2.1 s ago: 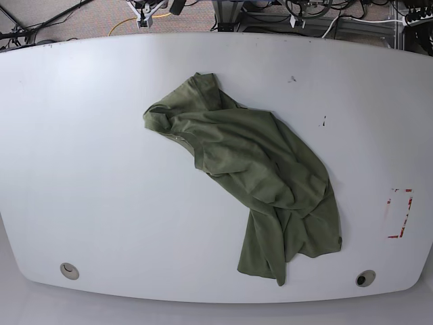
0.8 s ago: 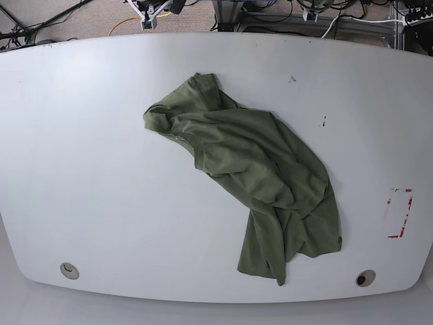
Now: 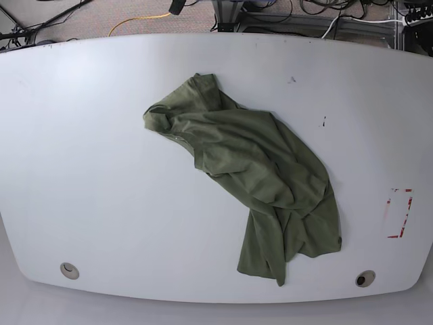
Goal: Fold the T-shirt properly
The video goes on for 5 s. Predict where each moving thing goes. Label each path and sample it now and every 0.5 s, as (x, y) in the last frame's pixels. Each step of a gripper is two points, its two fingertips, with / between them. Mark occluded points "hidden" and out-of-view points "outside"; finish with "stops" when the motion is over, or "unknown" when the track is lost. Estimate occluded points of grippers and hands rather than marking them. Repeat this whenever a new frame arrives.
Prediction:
olive green T-shirt: (257, 171) (257, 171) (257, 171) (257, 171) (257, 171) (257, 171) (256, 169) (250, 163) (241, 155) (237, 153) (235, 160)
robot's left gripper: outside (358, 15)/(336, 9) (379, 31)/(356, 27) (380, 36)/(356, 32) (388, 34)/(356, 31) (390, 56)/(359, 55) (396, 112)/(363, 113) (386, 172)/(356, 179) (344, 192)/(317, 202) (329, 201)/(304, 212) (322, 205)/(321, 205)
robot's right gripper: outside outside (144, 22)/(134, 22) (171, 70)/(147, 74) (162, 114)/(137, 121) (162, 121)/(139, 126) (160, 116)/(158, 117) (155, 93)/(152, 94) (134, 86)/(131, 87) (130, 86)/(128, 86) (130, 88)/(127, 89)

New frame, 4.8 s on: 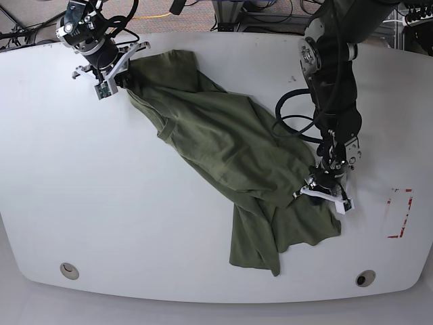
olive green T-shirt: (237, 153) (231, 172) (225, 190) (244, 235) (254, 287) (245, 235) (244, 189) (247, 151) (248, 135) stops
robot's left gripper: (321, 203)/(318, 205) (344, 207)/(344, 207) (382, 240)/(381, 240) (422, 292)/(421, 293) outside (410, 267)/(409, 267) (393, 165)/(392, 165) (395, 133)/(394, 133) (394, 123)/(393, 123) (393, 118)/(392, 118) (393, 118)/(392, 118)
robot's right gripper: (130, 87)/(128, 87) (113, 106)/(111, 107) (86, 180)/(84, 180) (66, 265)/(63, 266) outside (72, 234)/(70, 235) (94, 138)/(92, 139) (114, 91)/(105, 92) (122, 70)/(104, 71) (125, 70)/(106, 72) (148, 108)/(128, 114)

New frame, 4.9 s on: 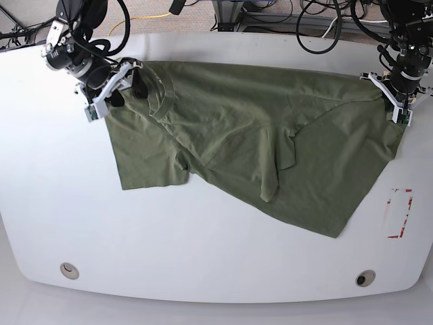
olive green T-shirt: (249, 133) (249, 133) (249, 133) (249, 133) (249, 133) (248, 132) (224, 153) (209, 203) (231, 272) (232, 259) (211, 209)
robot's left gripper: (393, 118)/(392, 118) (393, 118)/(392, 118) (393, 118)/(392, 118) (392, 116)/(391, 116) (392, 116)/(391, 116) (386, 127)/(385, 126) (364, 186)/(363, 186) (377, 267)/(376, 267) outside (395, 309)/(394, 308) (350, 192)/(350, 191)
robot's right gripper: (142, 99)/(122, 104) (174, 129)/(154, 138) (184, 130)/(165, 139) (190, 121)/(171, 131) (182, 126)/(180, 127) (173, 126)/(171, 127) (117, 170)/(116, 171) (77, 243)/(75, 244) outside (48, 304)/(46, 304) (79, 183)/(78, 184)

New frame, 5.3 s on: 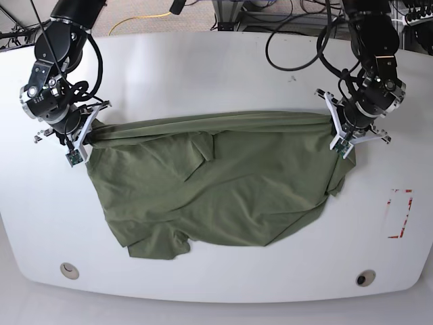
olive green T-shirt: (214, 177) (224, 155) (225, 150) (227, 143) (227, 141) (227, 141) (226, 140) (215, 143) (207, 179) (238, 224) (256, 273)
robot's left gripper: (336, 141)/(335, 140) (333, 93)/(332, 92) (336, 97)/(336, 96) (345, 97)/(344, 97) (345, 97)/(344, 97) (345, 97)/(344, 97) (345, 100)/(344, 100) (338, 126)/(337, 126) (351, 207)/(350, 207) (379, 287)/(378, 286) outside
robot's right gripper: (90, 142)/(88, 143) (92, 103)/(91, 104) (100, 91)/(97, 92) (103, 68)/(79, 69) (101, 74)/(82, 68) (123, 85)/(107, 80) (119, 82)/(118, 81) (98, 85)/(97, 85) (79, 163)/(77, 163) (78, 253)/(77, 253) outside

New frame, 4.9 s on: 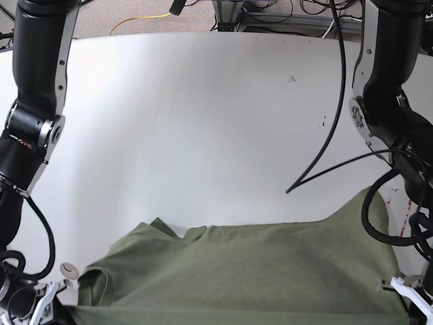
olive green T-shirt: (256, 275) (260, 259) (218, 213) (235, 167) (249, 138) (244, 126) (235, 117) (231, 114) (231, 114) (232, 116) (236, 125)
robot's left gripper: outside (402, 323)/(401, 323) (364, 218)/(363, 218) (357, 122)/(357, 122) (386, 72)/(385, 72) (399, 65)/(398, 65) (415, 62)/(402, 61) (401, 78)/(379, 74) (378, 84)/(356, 79) (369, 97)/(348, 93) (369, 136)/(349, 133)
robot's right gripper: outside (76, 296)/(74, 297) (76, 218)/(75, 219) (93, 142)/(92, 142) (100, 101)/(99, 101) (103, 100)/(102, 100) (96, 88)/(95, 89) (96, 92)/(94, 93) stops

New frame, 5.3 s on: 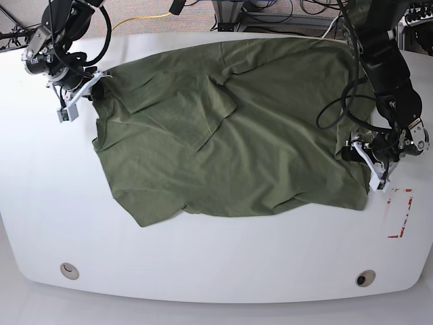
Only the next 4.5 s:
olive green T-shirt: (238, 130) (238, 131) (238, 132) (238, 132) (238, 132) (238, 132) (245, 129) (251, 124) (257, 119) (257, 119)
robot's left gripper: (365, 165)/(346, 162) (380, 177)/(360, 173) (380, 143)/(359, 133) (404, 98)/(382, 93) (392, 95)/(373, 93) (379, 97)/(378, 96) (398, 88)/(397, 88) (417, 60)/(417, 60) (431, 59)/(410, 59) (414, 112)/(391, 109)
robot's right gripper: (99, 99)/(98, 100) (109, 115)/(95, 116) (114, 108)/(96, 110) (148, 103)/(130, 109) (150, 98)/(132, 104) (142, 101)/(129, 104) (140, 136)/(136, 137) (135, 150)/(132, 150) (127, 150)/(124, 151) (134, 135)/(131, 135)

